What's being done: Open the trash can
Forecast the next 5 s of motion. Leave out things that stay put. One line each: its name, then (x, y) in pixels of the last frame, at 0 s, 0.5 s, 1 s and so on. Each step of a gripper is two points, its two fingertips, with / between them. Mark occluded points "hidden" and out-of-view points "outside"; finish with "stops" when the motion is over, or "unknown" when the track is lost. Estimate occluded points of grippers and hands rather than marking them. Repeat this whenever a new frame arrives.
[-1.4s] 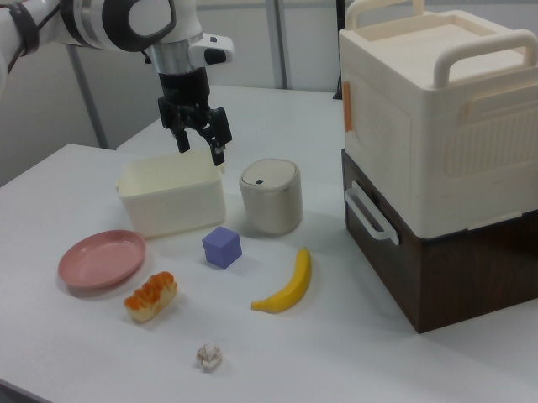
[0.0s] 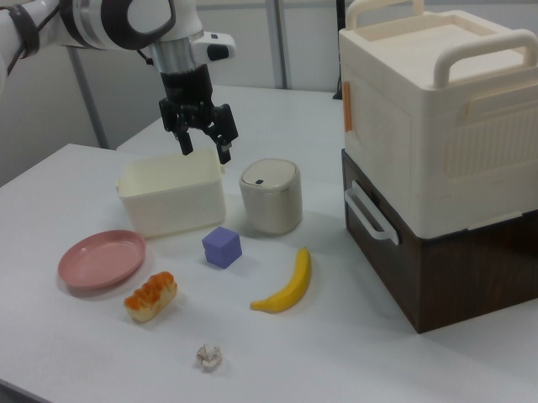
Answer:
gripper: (226, 161)/(191, 154) (225, 161)/(191, 154) (225, 162)/(190, 154) (223, 162)/(191, 155) (225, 170)/(209, 167) (228, 165)/(228, 165) (264, 162)/(264, 162) (263, 168)/(262, 168) (260, 174)/(260, 174) (261, 175)/(261, 175) (264, 179)/(264, 179)

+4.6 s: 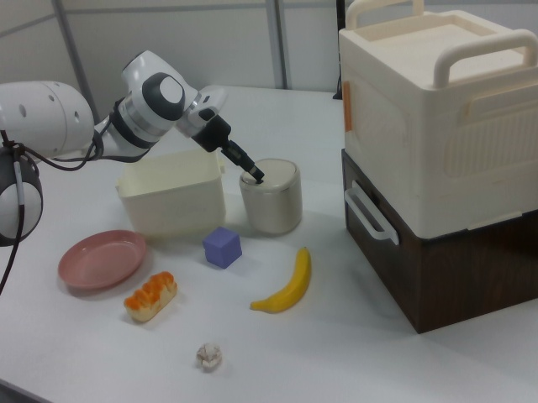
beige trash can lid: (269, 173) (269, 173) (270, 169) (272, 160) (274, 150) (276, 144) stops
gripper: (262, 177)/(262, 177) (265, 179)/(265, 179) (266, 179)/(266, 179) (278, 167)/(278, 167) (283, 161)/(283, 161) (297, 145)/(297, 145) (285, 132)/(285, 132) (229, 158)/(228, 158) (214, 156)/(213, 156) (207, 166)/(182, 161) (215, 167)/(180, 158)

